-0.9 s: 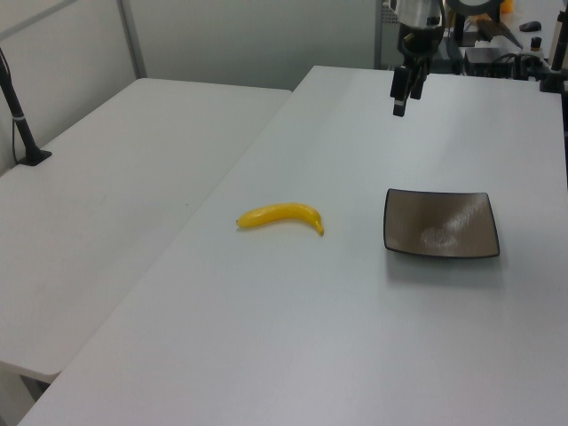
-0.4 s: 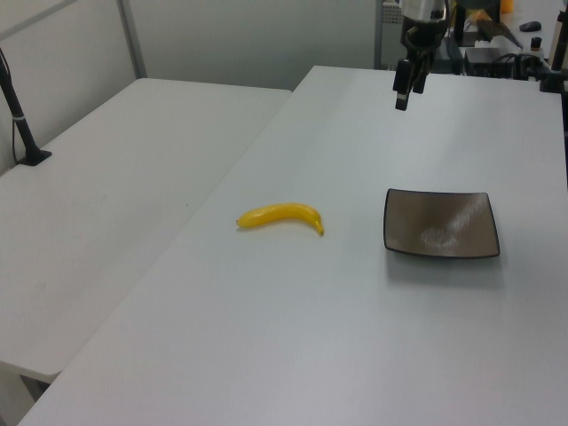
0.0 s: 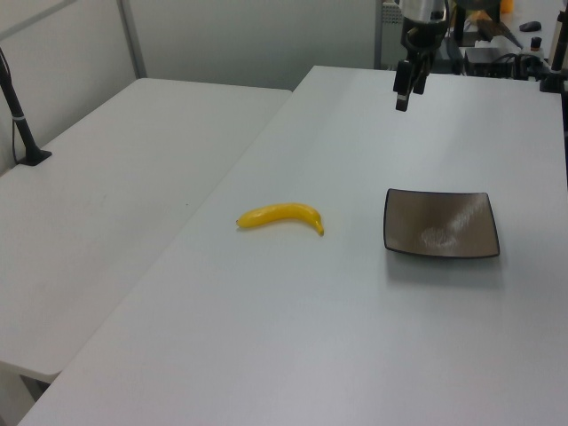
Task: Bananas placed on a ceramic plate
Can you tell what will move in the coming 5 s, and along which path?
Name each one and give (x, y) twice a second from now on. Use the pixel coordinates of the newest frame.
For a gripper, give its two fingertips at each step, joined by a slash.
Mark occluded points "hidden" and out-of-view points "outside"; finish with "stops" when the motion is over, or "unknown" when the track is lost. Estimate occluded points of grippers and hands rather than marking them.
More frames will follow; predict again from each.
yellow banana: (280, 214) (280, 214) (280, 214) (280, 214) (280, 214) (280, 214) (279, 215) (281, 194) (311, 167) (375, 164) (416, 191)
gripper: (417, 95)/(401, 110) (404, 94)/(388, 110) (368, 107)/(352, 122) (340, 132)/(325, 148) (312, 178)/(300, 197) (301, 197)/(291, 219) (296, 210)/(292, 217) (291, 188)/(287, 195) (325, 160)/(321, 167) (390, 160)/(387, 167) (435, 154)/(434, 163)

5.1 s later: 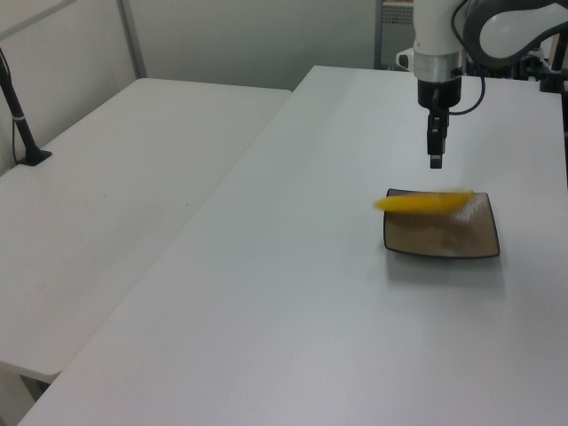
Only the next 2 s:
yellow banana: (424, 203) (431, 224) stops
gripper: (438, 154)/(436, 167) (434, 137)/(429, 159) (416, 111)/(404, 130) (401, 103)/(386, 121) (408, 101)/(394, 120)

